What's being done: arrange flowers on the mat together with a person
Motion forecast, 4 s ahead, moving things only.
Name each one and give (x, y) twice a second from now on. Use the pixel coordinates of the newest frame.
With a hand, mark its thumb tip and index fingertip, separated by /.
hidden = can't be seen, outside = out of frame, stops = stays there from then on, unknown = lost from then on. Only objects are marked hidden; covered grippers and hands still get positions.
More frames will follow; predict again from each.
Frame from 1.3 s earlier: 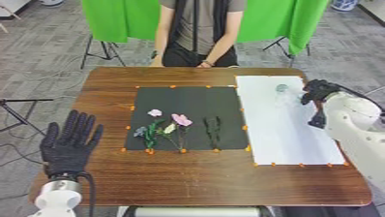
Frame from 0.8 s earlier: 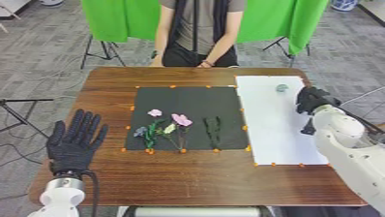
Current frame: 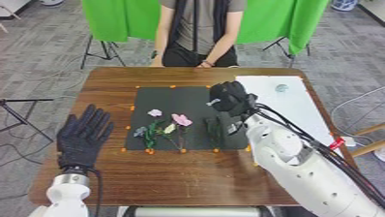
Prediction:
pale blue flower head: (214, 102) (207, 116) (212, 117) stops
blue-green flower head: (282, 89) (282, 89) (282, 89) (282, 89) (282, 89) (282, 89) (282, 88) (274, 93) (260, 101)
left robot hand: (112, 124)/(108, 113) (115, 118)/(112, 108) (115, 122)/(111, 111) (112, 123)/(109, 112) (109, 122)/(104, 112) (106, 123)/(100, 113) (105, 123)/(99, 113) (108, 123)/(101, 113) (108, 124)/(102, 113)
right robot hand: (215, 107)/(211, 99) (208, 121)/(204, 113) (211, 122)/(207, 114) (217, 117)/(212, 100) (243, 92)/(247, 75) (288, 100)/(294, 84) (289, 117)/(296, 101) (288, 119)/(296, 102) (287, 121)/(295, 104)
human hand on the left: (161, 69)/(155, 74) (161, 69)/(155, 74) (161, 69)/(155, 74) (161, 69)/(155, 74) (161, 69)/(155, 73) (165, 65)/(160, 69) (217, 66)/(219, 69) (273, 90)/(279, 90) (262, 98)/(266, 101)

